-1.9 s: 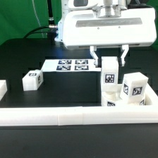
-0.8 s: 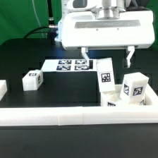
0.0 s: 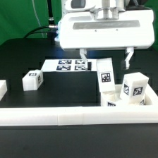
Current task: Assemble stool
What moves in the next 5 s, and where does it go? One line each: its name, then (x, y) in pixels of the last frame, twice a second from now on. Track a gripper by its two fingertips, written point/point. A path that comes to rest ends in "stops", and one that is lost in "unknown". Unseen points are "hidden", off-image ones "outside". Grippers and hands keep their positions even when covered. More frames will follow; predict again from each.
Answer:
white tagged stool leg: (106, 77) (106, 77) (108, 77) (109, 77) (110, 77) (111, 77) (112, 78) (114, 78) stops
gripper: (91, 71)/(120, 70) (94, 70)/(123, 69) (101, 70)/(116, 69) (101, 70)/(116, 70) (101, 69)/(114, 70) (102, 69)/(110, 71) (108, 69)/(109, 72) (112, 69)/(110, 73) (115, 62)/(113, 68) (110, 61)/(120, 65) (114, 61)/(137, 63)

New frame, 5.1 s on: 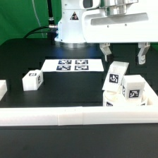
white tagged stool leg: (115, 78) (115, 78) (115, 78) (115, 78) (115, 78) (115, 78) (116, 79) (114, 79) (113, 80) (111, 80) (110, 80)
gripper: (113, 62)/(137, 63) (110, 64)/(140, 63) (108, 65)/(137, 62) (106, 67)/(130, 62) (104, 68)/(122, 63) (105, 68)/(117, 64) (109, 68)/(115, 65) (106, 68)/(117, 65) (103, 68)/(118, 66) (103, 67)/(119, 67) (107, 66)/(121, 67)

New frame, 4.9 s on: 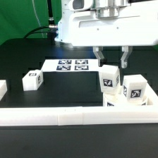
white tagged stool leg: (110, 80) (113, 79) (108, 80) stops
gripper: (106, 67)/(120, 67) (113, 66)/(124, 67) (105, 59)/(128, 60) (102, 58)/(131, 57) (103, 60)/(133, 58) (104, 61)/(129, 57) (107, 62)/(123, 57) (109, 64)/(113, 59) (108, 64)/(105, 59) (113, 66)/(98, 60) (116, 71)/(101, 63)

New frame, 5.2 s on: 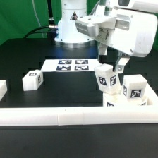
white tagged stool leg: (108, 80) (107, 81) (109, 83) (106, 83) (106, 83) (105, 82) (102, 81) (99, 82) (100, 81) (101, 81) (102, 80)
white tagged stool leg: (135, 89) (134, 88) (139, 89) (139, 89) (139, 89) (137, 89) (133, 88) (132, 88) (133, 87) (133, 87) (128, 88)
round white stool seat: (125, 101) (122, 101) (123, 102) (123, 102) (123, 102) (122, 102) (119, 101) (117, 101) (117, 101) (116, 101) (115, 101)
gripper: (116, 70)/(105, 64) (111, 67)/(106, 65) (107, 66)/(107, 66) (106, 67)/(102, 65) (112, 71)/(92, 62) (114, 76)/(93, 67) (107, 75)/(97, 70) (100, 75)/(94, 70) (98, 72)/(102, 69) (98, 72)/(106, 70) (96, 70)/(110, 70)

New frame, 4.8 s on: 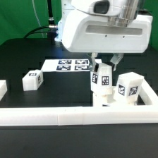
white tagged stool leg: (101, 80) (104, 79) (101, 80) (101, 80) (102, 81) (107, 81) (110, 81) (114, 80) (116, 80) stops
white tagged stool leg: (129, 88) (127, 89) (122, 88) (122, 88) (122, 89) (124, 89) stops
round white stool seat: (115, 101) (115, 101) (113, 101) (113, 101) (114, 101) (118, 101) (120, 101) (123, 100) (125, 100) stops
gripper: (96, 71)/(108, 70) (97, 70)/(111, 70) (96, 69)/(111, 71) (98, 70)/(110, 73) (98, 70)/(107, 74) (105, 69)/(110, 75) (111, 69)/(109, 75) (119, 68)/(114, 74) (122, 59)/(116, 71) (117, 60)/(121, 70) (116, 60)/(136, 67)

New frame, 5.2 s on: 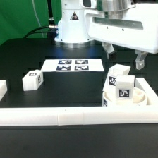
white tagged stool leg: (116, 80) (116, 80) (116, 80) (116, 80) (116, 80) (115, 80) (114, 80) (113, 81) (111, 81) (108, 80) (108, 80)
gripper: (114, 60)/(137, 67) (110, 66)/(140, 65) (107, 68)/(137, 63) (108, 71)/(131, 64) (108, 77)/(125, 68) (110, 74)/(119, 70) (108, 75)/(120, 72) (107, 73)/(122, 73) (106, 73)/(120, 74) (105, 72)/(117, 74) (108, 71)/(112, 73)

